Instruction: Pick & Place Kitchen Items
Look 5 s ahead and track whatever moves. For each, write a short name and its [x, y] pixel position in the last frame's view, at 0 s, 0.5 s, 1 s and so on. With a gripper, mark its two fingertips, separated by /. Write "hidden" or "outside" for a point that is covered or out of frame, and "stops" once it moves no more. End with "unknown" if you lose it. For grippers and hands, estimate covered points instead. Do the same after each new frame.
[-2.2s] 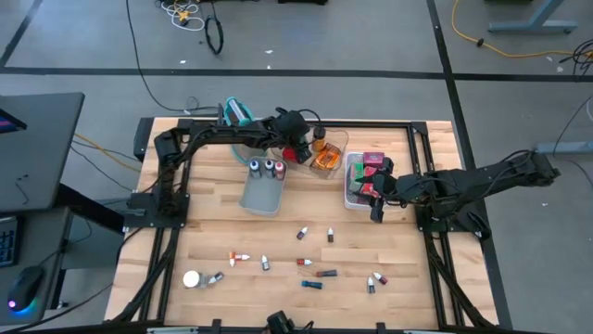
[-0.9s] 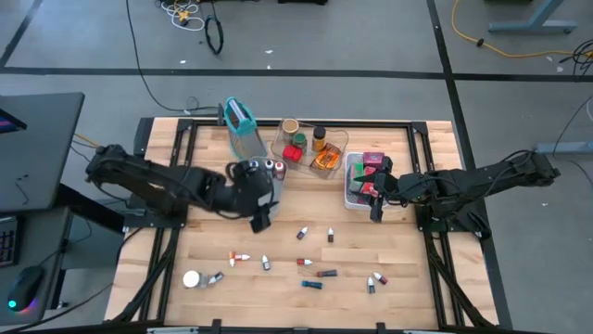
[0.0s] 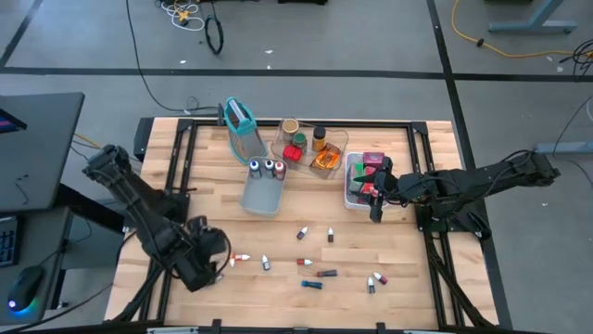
robot's left gripper: [216, 244]/[218, 262] [210, 274]/[212, 292] [217, 295]/[213, 315] [209, 278]/[208, 297] [197, 279]/[196, 297] [194, 275]/[192, 293] [207, 241]/[208, 258] [204, 252]/[201, 270] stops

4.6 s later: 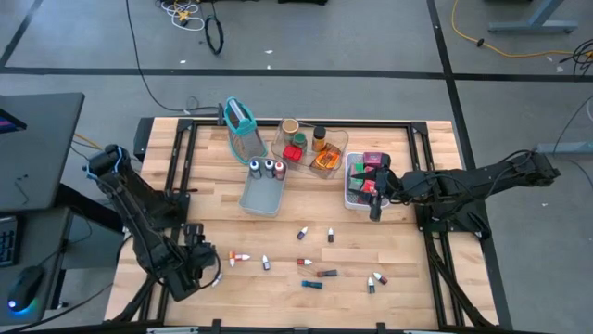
spice jar with white lid: hidden hidden hidden hidden hidden hidden [200, 279] [204, 279] [201, 280] [197, 278] [226, 251]
robot's left gripper: [207, 248]/[205, 266] [209, 251]/[207, 268] [209, 254]/[208, 272] [225, 272]/[229, 289] [239, 281]/[241, 298] [197, 262]/[211, 268] [191, 265]/[206, 268] [195, 257]/[209, 261] [193, 260]/[208, 262] [196, 261]/[209, 261] [221, 216]/[231, 219]

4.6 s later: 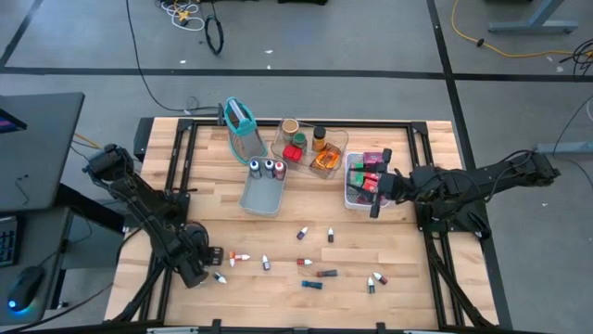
spice jar with white lid: [196, 277] [230, 247] [264, 217] [290, 199] [302, 198] [305, 198] [309, 177] [312, 156] [310, 146] stops
dark green food coloring bottle: [220, 277] [219, 289] [219, 301] [218, 308] stops
robot's left gripper: [199, 257]/[211, 258] [224, 211]/[234, 215] [256, 187]/[267, 196] [303, 190]/[307, 205] [311, 187]/[314, 203] [312, 185]/[314, 204] [307, 175]/[313, 193] [303, 167]/[310, 184] stops
robot's right gripper: [346, 183]/[349, 169] [338, 186]/[341, 172] [312, 210]/[311, 196] [309, 215]/[306, 193] [304, 208]/[302, 189] [304, 207]/[303, 191] [304, 195]/[307, 181] [308, 161]/[316, 152] [308, 148]/[316, 140] [308, 154]/[315, 145] [310, 155]/[317, 147]

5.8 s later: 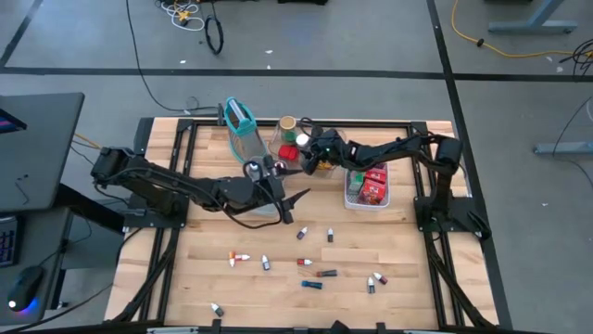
robot's left gripper: [305, 171]/[311, 188] [292, 159]/[301, 175] [259, 168]/[268, 185] [256, 199]/[261, 214] [254, 223]/[256, 240] [254, 222]/[255, 238] [249, 233]/[249, 248] [250, 242]/[250, 258] [244, 249]/[243, 263] [246, 245]/[247, 253] [257, 230]/[259, 235]
robot's right gripper: [302, 151]/[309, 143] [301, 148]/[310, 137] [306, 160]/[311, 148] [312, 213]/[311, 200] [319, 236]/[316, 222] stops

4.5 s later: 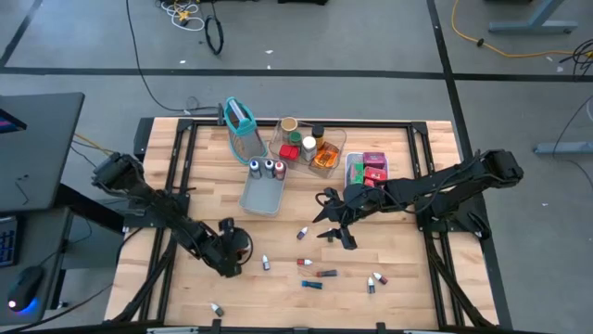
red food coloring bottle: [242, 257] hidden hidden hidden hidden hidden hidden [262, 193] stops
purple food coloring bottle: [302, 233] [302, 233] [302, 233] [302, 233] [302, 233] [302, 233] [302, 233] [302, 233] [301, 233] [287, 216] [272, 199]
robot's left gripper: [246, 245]/[247, 253] [257, 230]/[259, 235] [279, 198]/[282, 203] [266, 188]/[269, 193] [262, 187]/[266, 192] [267, 179]/[273, 188] [271, 183]/[275, 192] stops
robot's right gripper: [318, 237]/[313, 223] [318, 237]/[313, 223] [318, 237]/[313, 223] [318, 237]/[313, 223] [318, 237]/[313, 223] [318, 237]/[313, 223] [315, 237]/[311, 223] [305, 242]/[301, 229] [304, 241]/[300, 229] [297, 233]/[296, 229] [264, 201]/[266, 196]

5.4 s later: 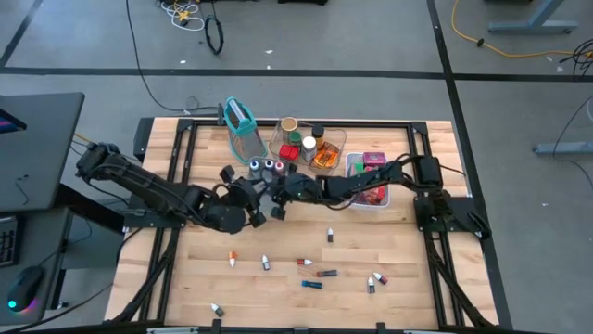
robot's left gripper: [264, 180]/[268, 188] [261, 177]/[266, 184] [266, 192]/[269, 199] [264, 233]/[266, 238] [257, 232]/[258, 233] [234, 242]/[235, 242] [231, 247]/[232, 249] [227, 252]/[238, 256] [227, 258]/[240, 263] [236, 253]/[240, 255] [251, 225]/[255, 226]
robot's right gripper: [262, 189]/[264, 184] [267, 191]/[269, 181] [276, 196]/[278, 184] [297, 201]/[299, 190] [325, 181]/[329, 170] [334, 169]/[339, 158] [330, 172]/[335, 161] stops

